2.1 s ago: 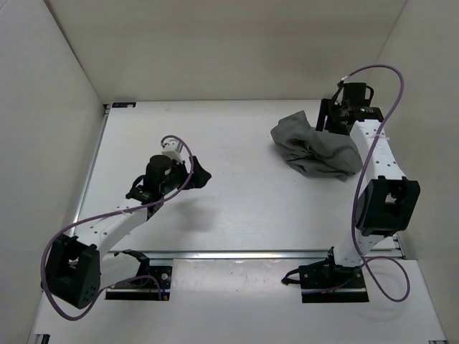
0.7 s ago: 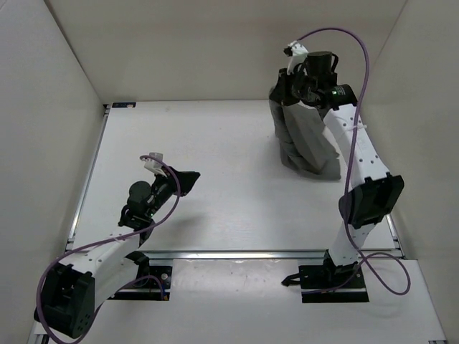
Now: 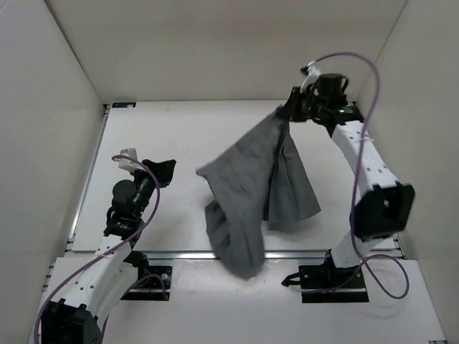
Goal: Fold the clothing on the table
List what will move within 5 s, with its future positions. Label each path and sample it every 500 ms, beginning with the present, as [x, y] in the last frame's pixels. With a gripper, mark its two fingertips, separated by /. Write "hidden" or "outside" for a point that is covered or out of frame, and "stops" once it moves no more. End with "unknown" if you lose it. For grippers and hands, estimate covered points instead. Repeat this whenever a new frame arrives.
grey pleated skirt: [255, 189] [270, 205] [270, 205] [270, 205] [269, 203] [251, 145] [255, 140] [252, 147] [254, 163] [254, 180] [244, 178]
robot's left gripper: [170, 161]/[175, 160] [204, 188]/[214, 185] [213, 186]/[223, 182] [211, 189]/[219, 186] [221, 178]/[221, 178] [190, 110]/[190, 110] [182, 101]/[182, 101] [189, 104]/[189, 104] [177, 91]/[177, 91] [196, 135]/[196, 135] [196, 138]/[196, 138]
robot's right gripper: [277, 114]/[277, 114] [273, 148]/[273, 148] [273, 149]/[273, 149] [273, 149]/[273, 149] [273, 149]/[273, 149] [293, 113]/[293, 113] [296, 100]/[296, 100] [302, 127]/[302, 127] [315, 117]/[315, 117] [292, 131]/[293, 134] [277, 116]/[284, 117]

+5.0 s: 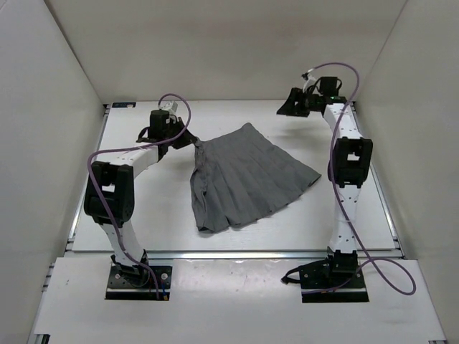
grey pleated skirt: [244, 178] [244, 178] [246, 187] [242, 196] [241, 198] [241, 198] [244, 189] [248, 117] [249, 104] [246, 103] [243, 112]
robot's left gripper: [196, 138]/[196, 138] [196, 140]/[196, 140] [195, 142]/[195, 142] [197, 142]/[197, 142] [197, 142]/[197, 142] [197, 142]/[197, 142] [196, 140]/[196, 140] [186, 81]/[186, 81] [175, 81]/[175, 81] [181, 84]/[181, 84] [179, 80]/[179, 80]
robot's right gripper: [278, 112]/[286, 113] [263, 129]/[270, 131] [260, 145]/[260, 145] [268, 157]/[275, 159] [271, 148]/[277, 151] [267, 149]/[271, 152] [270, 144]/[270, 144] [290, 83]/[290, 83] [296, 97]/[296, 97] [293, 82]/[293, 82] [292, 79]/[292, 79]

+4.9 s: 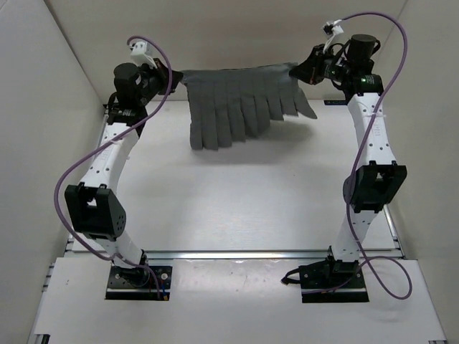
grey pleated skirt: [243, 102] [241, 148] [243, 174] [247, 176] [251, 167] [252, 158] [252, 157] [252, 157] [252, 157] [252, 157] [246, 156]
robot's left gripper: [180, 73]/[180, 73] [190, 156]/[190, 156] [181, 185]/[181, 185] [184, 162]/[184, 162] [197, 142]/[197, 142] [187, 132]/[200, 127] [189, 148]/[197, 145] [184, 158]/[195, 153] [190, 160]/[190, 160] stops
robot's right gripper: [291, 72]/[291, 72] [277, 166]/[277, 166] [287, 195]/[287, 195] [291, 171]/[291, 171] [291, 146]/[291, 146] [287, 130]/[294, 132] [302, 145]/[313, 149] [306, 157]/[318, 164] [309, 157]/[320, 165] [310, 157]/[310, 157] [284, 135]/[284, 135]

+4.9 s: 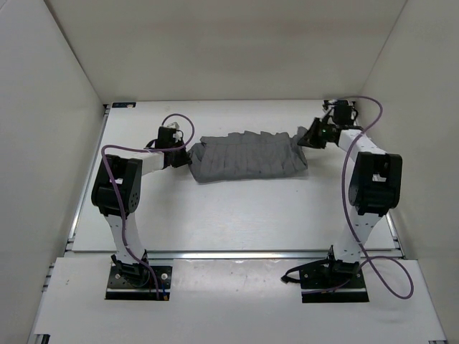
grey pleated skirt: [250, 156] [234, 156] [226, 158] [222, 159] [221, 158] [226, 157] [232, 158] [234, 158] [235, 158] stops
robot's left gripper: [191, 161]/[191, 161] [191, 161]/[191, 161] [192, 161]/[192, 161] [191, 162]/[191, 162] [188, 163]/[188, 163] [182, 159]/[185, 157] [181, 162]/[184, 160] [202, 159]/[204, 158] [214, 162]/[215, 162] [214, 163]/[215, 162] [203, 144]/[220, 140]
robot's right gripper: [297, 143]/[297, 143] [234, 136]/[234, 136] [203, 149]/[203, 149] [194, 167]/[194, 167] [193, 173]/[193, 173] [208, 172]/[208, 172] [203, 171]/[212, 166] [252, 152]/[252, 152] [258, 166]/[258, 166] [256, 179]/[256, 179] [262, 160]/[262, 160]

